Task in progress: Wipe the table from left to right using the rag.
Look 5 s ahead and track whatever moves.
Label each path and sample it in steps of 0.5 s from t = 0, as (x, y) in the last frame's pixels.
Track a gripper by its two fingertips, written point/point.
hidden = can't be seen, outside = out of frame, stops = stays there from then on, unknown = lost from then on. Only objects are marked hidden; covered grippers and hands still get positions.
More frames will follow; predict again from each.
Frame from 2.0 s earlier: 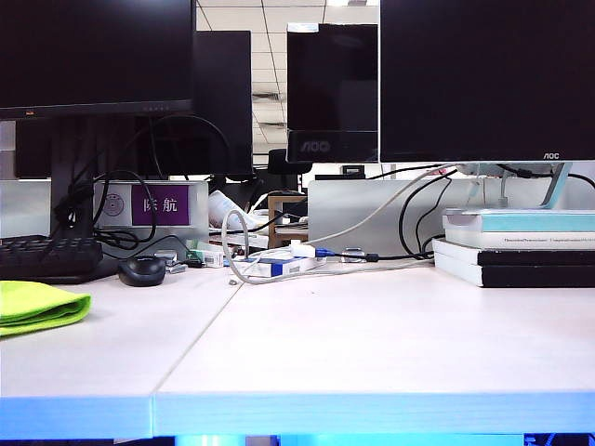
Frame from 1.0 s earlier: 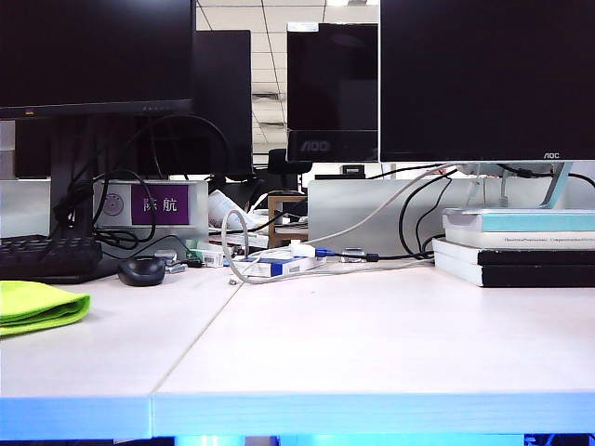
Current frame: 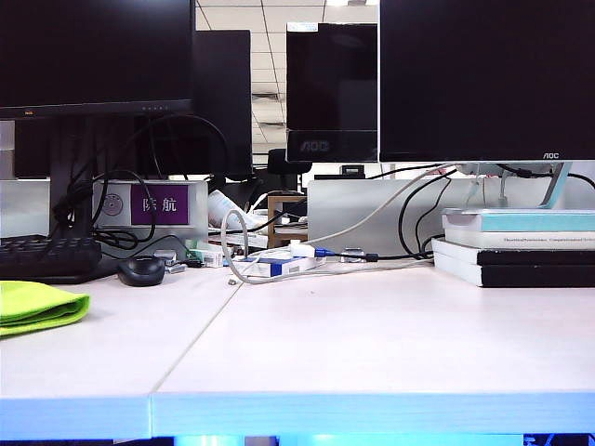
lime green rag: (35, 307) (35, 307) (35, 307) (35, 307) (35, 307) (35, 307) (36, 307) (37, 308) (35, 308) (45, 314) (66, 323)
robot's left gripper: outside (4, 18)/(4, 18) (12, 47)/(12, 47) (17, 92)/(17, 92) (13, 191)/(38, 186) (10, 284)/(31, 285) outside/(9, 296) (1, 333)/(16, 333) (12, 339)/(13, 339) (43, 347)/(44, 347) (87, 352)/(88, 352)

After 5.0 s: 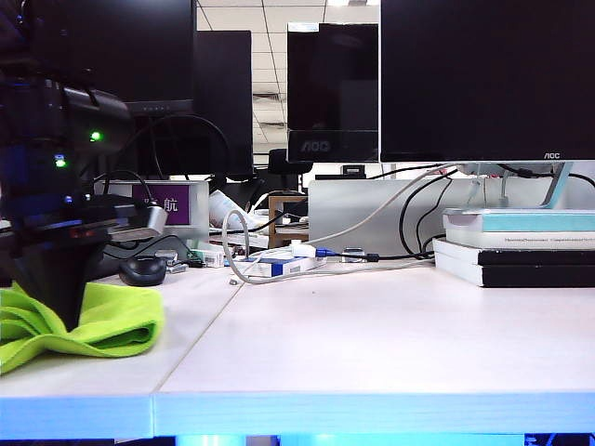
lime green rag: (67, 323) (80, 327) (120, 336) (162, 340) (212, 341) (278, 328) (305, 338) (358, 340) (432, 338) (475, 340) (499, 342)
robot's left gripper: (88, 353)/(89, 353) (105, 355)/(106, 355) (154, 360)/(155, 360) (198, 363)/(199, 363) (252, 363)/(254, 363) (305, 325)/(306, 325) (340, 361)/(342, 361) (380, 359)/(381, 359) (471, 357)/(473, 357) (526, 367)/(528, 367) (560, 368)/(562, 368)

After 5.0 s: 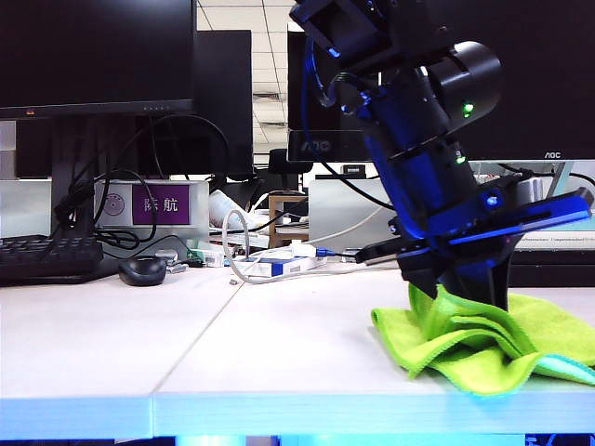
lime green rag: (499, 342) (536, 339) (556, 337) (567, 336) (573, 331) (579, 327) (584, 326) (583, 322) (580, 311) (572, 313) (565, 321)
robot's left gripper: (561, 368)/(563, 368) outside outside outside outside outside outside outside outside outside outside

